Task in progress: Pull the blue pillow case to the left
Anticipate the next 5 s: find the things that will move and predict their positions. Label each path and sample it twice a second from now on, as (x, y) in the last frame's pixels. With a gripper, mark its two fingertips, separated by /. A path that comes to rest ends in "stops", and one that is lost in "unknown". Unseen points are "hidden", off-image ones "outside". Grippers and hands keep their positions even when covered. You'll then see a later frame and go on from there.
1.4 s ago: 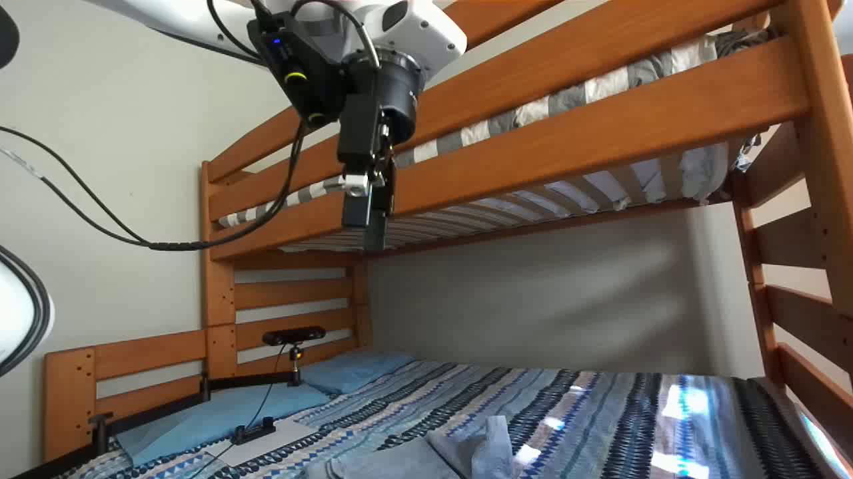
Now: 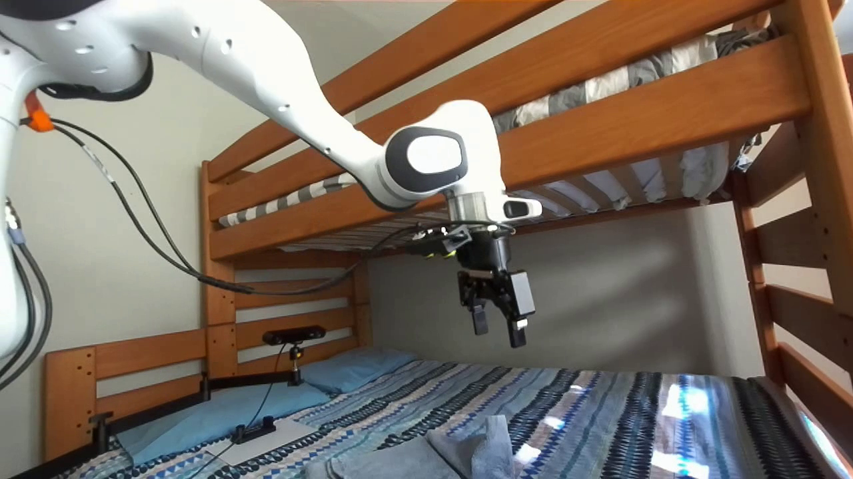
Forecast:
gripper: (519, 347)/(485, 336) (535, 406)/(498, 388) (536, 405)/(499, 387) (514, 430)/(476, 413) (517, 451)/(476, 442) (523, 457)/(482, 447) outside outside outside outside outside

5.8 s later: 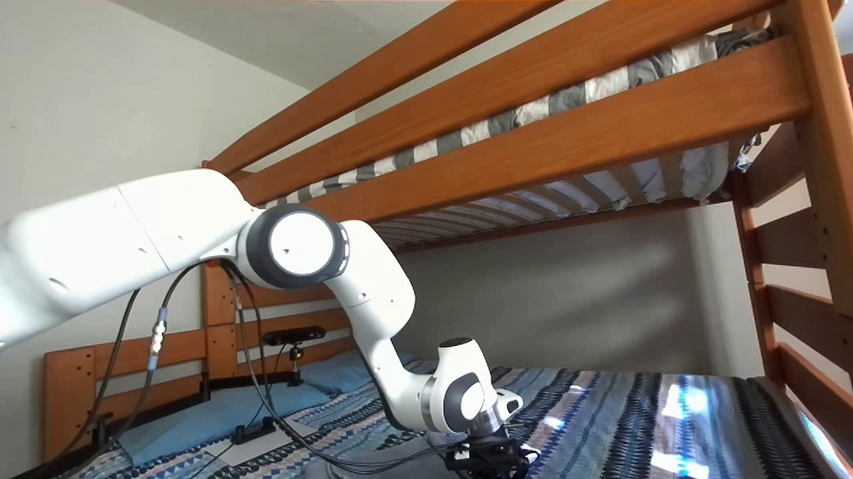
blue pillow case: hidden (495, 459) (480, 440) (442, 434) (423, 432) (403, 432) (387, 432) (380, 448) (373, 467) stops
gripper: outside (486, 440)/(485, 440) (450, 391)/(449, 391) (419, 371)/(418, 371) (398, 371)/(397, 371) (376, 367)/(376, 367) (357, 361)/(356, 361) (349, 361)/(344, 362) (389, 357)/(367, 364) (446, 368)/(411, 377) (467, 381)/(429, 383)

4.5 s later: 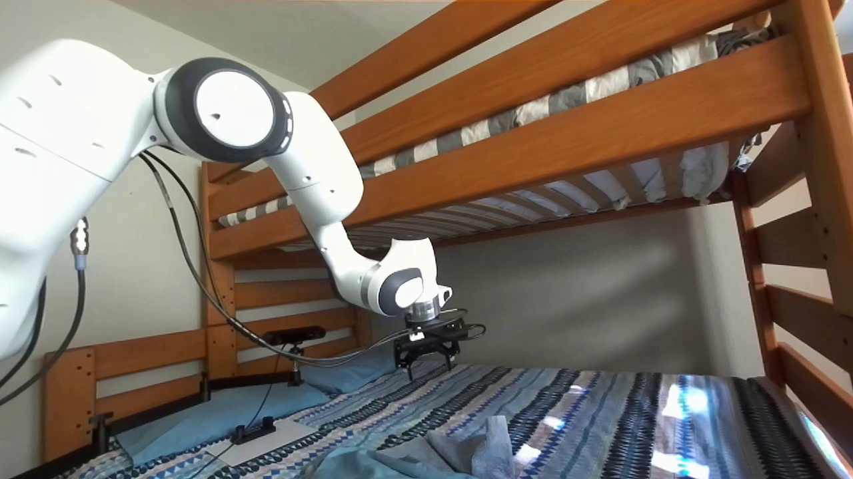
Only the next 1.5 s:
gripper: (448, 369)/(413, 378) (469, 383)/(431, 384) (490, 404)/(452, 396) (517, 417)/(480, 408)

